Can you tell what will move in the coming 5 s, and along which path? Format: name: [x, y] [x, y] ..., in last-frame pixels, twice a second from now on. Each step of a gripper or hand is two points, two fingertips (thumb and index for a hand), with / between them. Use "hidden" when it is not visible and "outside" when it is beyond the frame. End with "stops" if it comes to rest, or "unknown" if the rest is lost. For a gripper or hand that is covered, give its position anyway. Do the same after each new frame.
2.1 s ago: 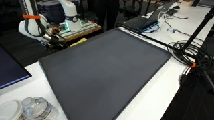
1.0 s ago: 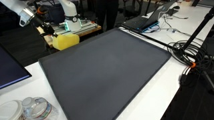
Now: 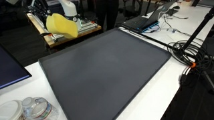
yellow sponge: [62, 26] [67, 21] [91, 12] [108, 13] [123, 20] [140, 61] [143, 63] stops
gripper: [53, 18]/[53, 18] [58, 12]/[59, 12] outside outside outside outside outside outside outside outside outside

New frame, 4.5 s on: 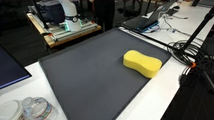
gripper: outside [150, 0]/outside [162, 11]/[158, 10] [162, 18]/[159, 17] [165, 19]/[160, 20] [161, 27]/[158, 27] [152, 32]/[151, 30] [141, 31]/[143, 28] [126, 31]/[129, 28] [116, 29]/[121, 25] [112, 27]/[117, 23]

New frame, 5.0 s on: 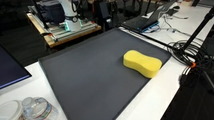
human hand: outside outside [110, 3]/[108, 7] [123, 1]/[118, 6] [128, 1]/[126, 5] outside outside outside outside outside outside
gripper: [112, 27]/[117, 23] [115, 28]/[118, 23] [122, 29]/[123, 23] [145, 18]/[137, 16] [177, 9]/[157, 10] outside/[178, 5] [206, 0]/[178, 6] [190, 9]/[168, 9] [185, 12]/[165, 11] [180, 13]/[162, 12] [178, 12]/[160, 10]

